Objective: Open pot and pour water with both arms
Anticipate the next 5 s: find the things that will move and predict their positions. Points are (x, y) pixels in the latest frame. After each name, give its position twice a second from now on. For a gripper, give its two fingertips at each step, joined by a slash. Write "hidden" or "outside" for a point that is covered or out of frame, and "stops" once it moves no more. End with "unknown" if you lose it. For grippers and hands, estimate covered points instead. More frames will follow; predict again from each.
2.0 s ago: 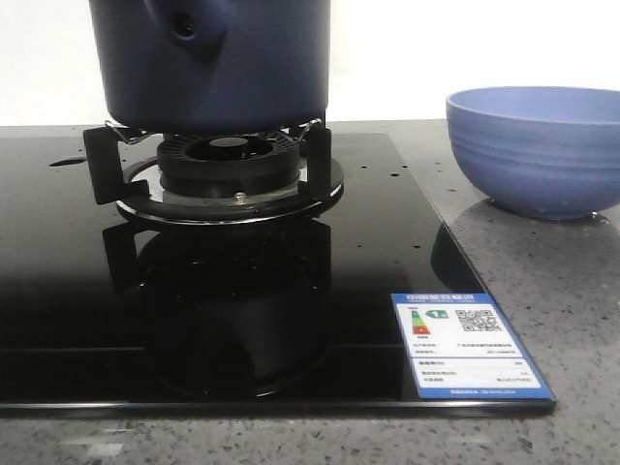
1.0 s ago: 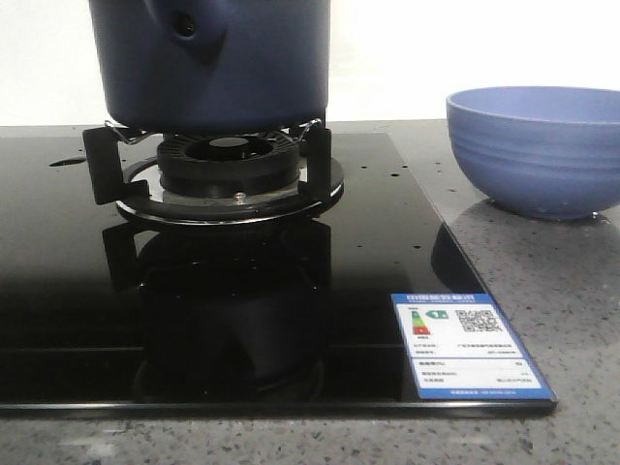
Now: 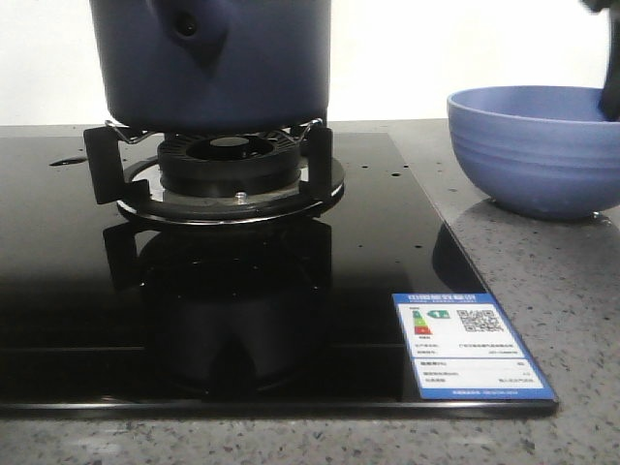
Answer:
light blue ribbed bowl: (543, 151) hidden hidden hidden hidden hidden hidden hidden hidden hidden (560, 92)

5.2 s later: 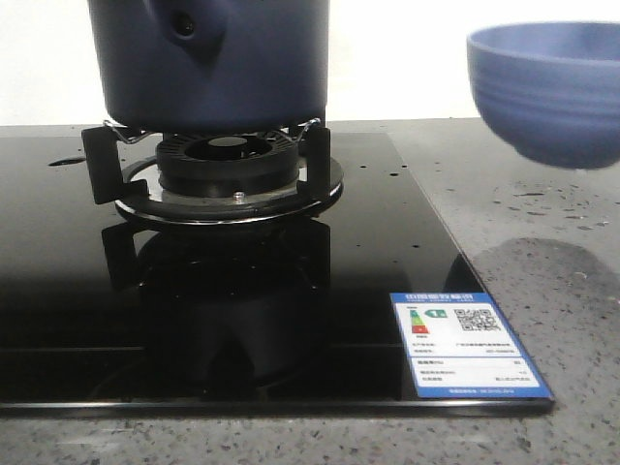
light blue ribbed bowl: (560, 92) (557, 150) stops
right gripper: outside (618, 115)/(618, 122) (608, 93)/(618, 105) outside outside outside outside outside outside outside outside

